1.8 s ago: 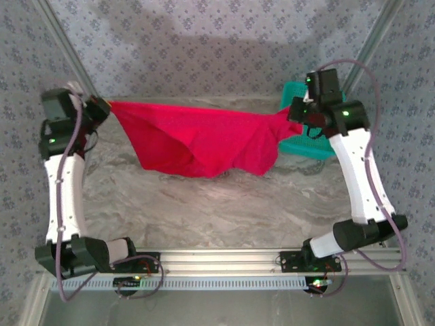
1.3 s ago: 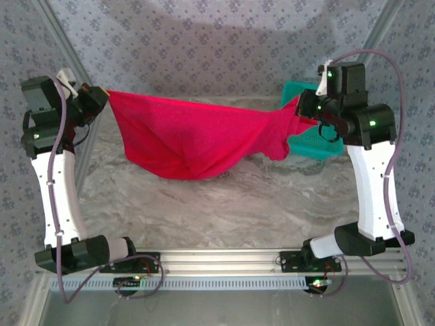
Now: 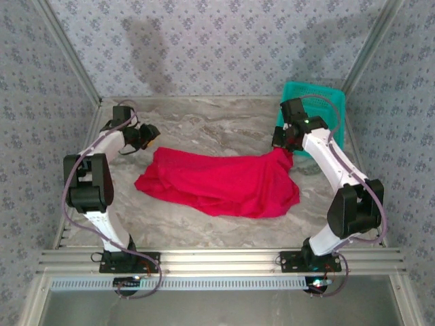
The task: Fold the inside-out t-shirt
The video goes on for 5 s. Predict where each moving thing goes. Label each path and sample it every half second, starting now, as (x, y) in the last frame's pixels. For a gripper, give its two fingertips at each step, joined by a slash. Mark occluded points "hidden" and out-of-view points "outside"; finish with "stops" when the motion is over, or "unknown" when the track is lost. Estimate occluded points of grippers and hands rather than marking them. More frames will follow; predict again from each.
red t-shirt: (223, 181) (217, 172) (210, 162) (204, 143) (203, 108) (210, 146) (149, 140) (115, 146) (131, 159) (159, 160) (185, 162)
robot's left gripper: (153, 141)/(158, 135) (157, 167)/(161, 162) (161, 164)/(161, 164) (109, 67)/(109, 67) (79, 50)/(79, 50) (125, 107)/(125, 107) (83, 71)/(83, 71) (108, 98)/(108, 98) (118, 129)/(118, 129) (120, 142)/(120, 142) (129, 147)/(129, 147)
robot's right gripper: (282, 143)/(282, 143) (282, 143)/(282, 143) (281, 143)/(282, 143) (294, 105)/(295, 106) (328, 78)/(329, 78) (304, 108)/(305, 108) (339, 79)/(340, 80) (269, 123)/(273, 124) (181, 149)/(195, 147) (176, 152)/(177, 152) (235, 188)/(236, 188)

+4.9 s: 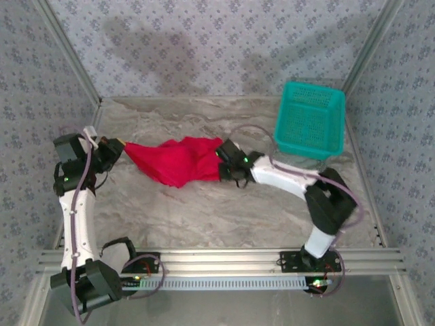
red t-shirt: (182, 160) (195, 167) (200, 170) (200, 170) (203, 158) (210, 129) (203, 142) (198, 168) (201, 176) (204, 171) (205, 161)
robot's left gripper: (123, 143)/(123, 143) (139, 149)/(139, 149) (139, 149)/(139, 149) (138, 148)/(138, 148) (137, 147)/(137, 147) (75, 80)/(75, 80) (42, 58)/(42, 58) (82, 76)/(82, 76) (124, 118)/(128, 111) (149, 164)/(154, 160) (152, 165)/(156, 160)
robot's right gripper: (227, 172)/(227, 172) (239, 176)/(250, 176) (225, 159)/(235, 159) (227, 160)/(236, 160) (234, 159)/(234, 159) (295, 72)/(296, 72) (356, 82)/(357, 82) (313, 64)/(314, 64) (255, 80)/(264, 81) (238, 161)/(250, 162) (249, 166)/(258, 169)

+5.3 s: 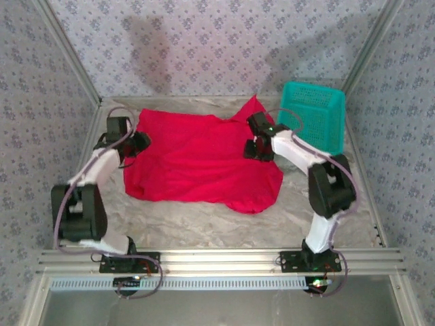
robot's left gripper: (144, 144)/(148, 141) (229, 196)/(235, 202) (245, 200)/(251, 207) (246, 196)/(246, 196) (241, 175)/(241, 175) (241, 172)/(241, 172) (231, 154)/(231, 154) (241, 176)/(249, 180) (241, 181)/(250, 193) (253, 173)/(253, 173) (254, 172)/(254, 172)
robot's right gripper: (249, 155)/(259, 157) (276, 200)/(282, 203) (269, 206)/(278, 211) (269, 198)/(270, 199) (263, 172)/(267, 175) (244, 183)/(253, 187) (268, 209)/(268, 209) (269, 203)/(270, 203) (270, 201)/(270, 201) (272, 206)/(273, 206) (267, 195)/(272, 197)

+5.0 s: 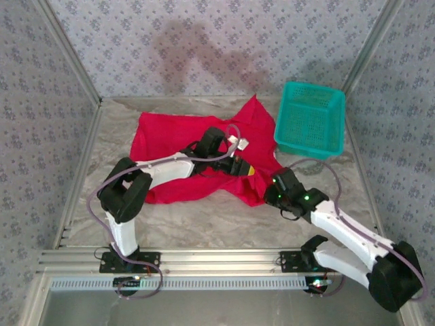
robot's left gripper: (254, 173)/(254, 173) (257, 170)/(257, 170) (257, 170)/(257, 170) (255, 169)/(256, 169) (239, 162)/(242, 160) (218, 162)/(223, 161) (170, 171)/(177, 169) (163, 182)/(170, 179) (151, 185)/(157, 181) stops
robot's right gripper: (267, 195)/(272, 197) (252, 191)/(260, 194) (255, 180)/(262, 183) (257, 178)/(257, 178) (266, 180)/(266, 181) (266, 168)/(269, 170) (261, 178)/(266, 180) (264, 176)/(270, 178) (265, 162)/(265, 162) (272, 168)/(279, 170) (258, 189)/(267, 191)

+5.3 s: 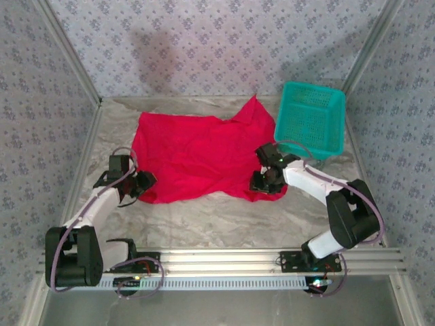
robot's left gripper: (150, 184)/(154, 180) (150, 184)/(154, 180) (150, 184)/(154, 181) (150, 184)/(154, 181) (150, 184)/(154, 181) (149, 183)/(153, 180) (145, 182)/(148, 179) (140, 187)/(146, 182) (148, 195)/(152, 193) (148, 195)/(153, 192) (148, 170)/(148, 170)
robot's right gripper: (253, 189)/(261, 190) (248, 187)/(258, 189) (251, 191)/(263, 192) (256, 188)/(257, 188) (244, 178)/(247, 178) (243, 175)/(256, 174) (255, 186)/(265, 185) (262, 186)/(263, 186) (270, 172)/(271, 172) (270, 173)/(271, 173) (273, 165)/(274, 165)

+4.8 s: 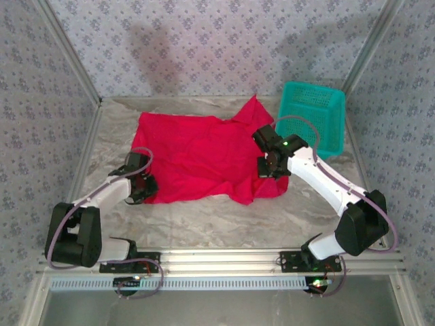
red t-shirt: (209, 156) (217, 137) (215, 138) (218, 144) (220, 151) (221, 152) (221, 152) (215, 144) (199, 126) (192, 126) (198, 153)
robot's left gripper: (151, 192)/(151, 192) (120, 124)/(120, 124) (127, 115)/(127, 115) (151, 153)/(151, 153) (151, 156)/(157, 149) (154, 170)/(164, 165) (154, 165)/(154, 165) (140, 120)/(140, 120) (66, 52)/(66, 52) (48, 48)/(48, 48) (102, 88)/(102, 88)
robot's right gripper: (270, 173)/(270, 173) (301, 136)/(301, 136) (307, 122)/(308, 123) (294, 139)/(295, 139) (289, 142)/(289, 142) (287, 142)/(288, 143) (287, 143)/(288, 143) (293, 123)/(293, 123) (353, 78)/(353, 78) (387, 84)/(388, 85) (308, 77)/(308, 77)

